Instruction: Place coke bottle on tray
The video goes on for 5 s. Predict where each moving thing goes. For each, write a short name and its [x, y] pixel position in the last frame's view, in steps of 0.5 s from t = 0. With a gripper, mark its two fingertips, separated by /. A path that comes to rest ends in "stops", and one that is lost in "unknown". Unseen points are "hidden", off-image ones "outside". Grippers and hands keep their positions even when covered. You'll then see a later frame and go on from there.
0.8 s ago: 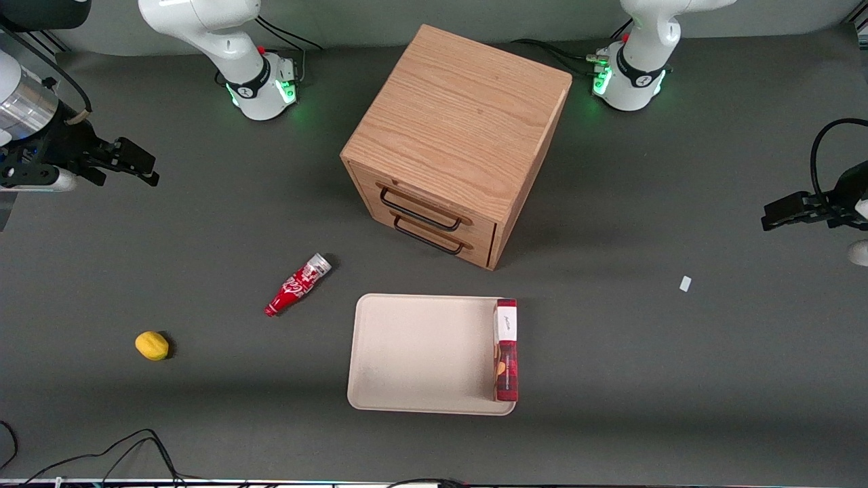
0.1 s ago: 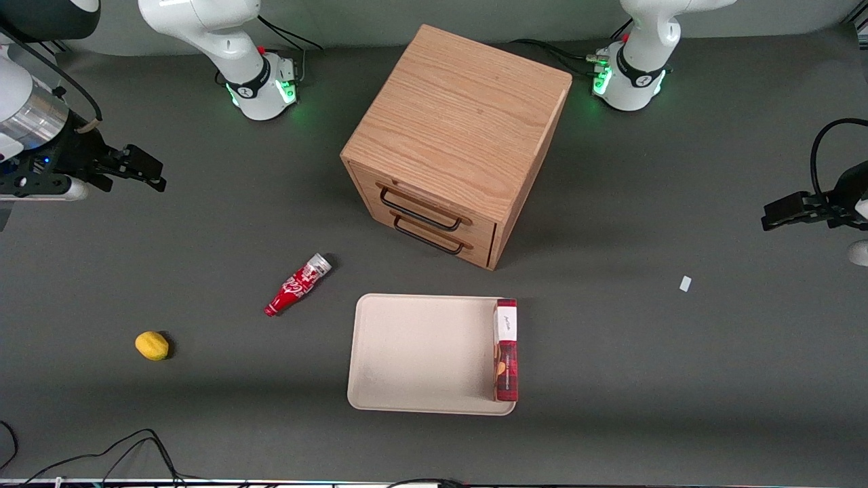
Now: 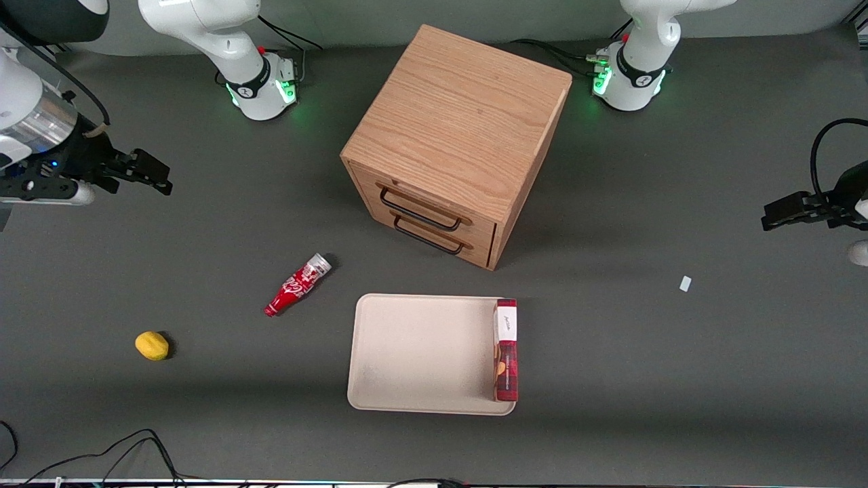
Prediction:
red coke bottle: [300, 283] [300, 283] [300, 283] [300, 283] [300, 283] [300, 283] [300, 283] [296, 286] [276, 285] [269, 287] [312, 321]
gripper: [121, 191]/[170, 192] [199, 212]/[240, 228] [254, 253]/[283, 280] [285, 266]/[306, 295] [290, 265]/[311, 291] [292, 266]/[312, 292] [296, 271]/[312, 291] [297, 278]/[309, 293] [275, 275]/[290, 291] [264, 275]/[288, 284] [301, 327]/[327, 326]

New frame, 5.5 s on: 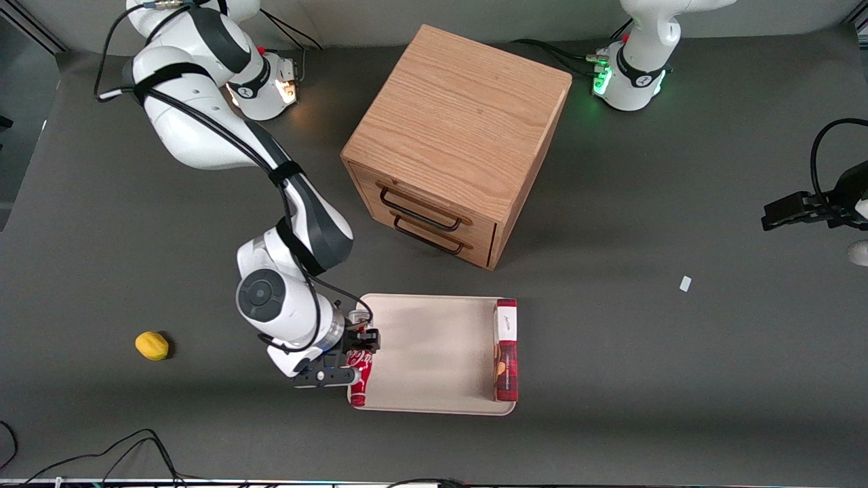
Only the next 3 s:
red coke bottle: [361, 358] [374, 359] [384, 358] [395, 358] [404, 358] [410, 358] [412, 358]
gripper: [351, 351]/[374, 349] [366, 353]/[388, 352] [361, 358]/[393, 356] [357, 361]/[393, 359] [302, 363]/[341, 361] [212, 313]/[254, 312] [145, 224]/[192, 225]

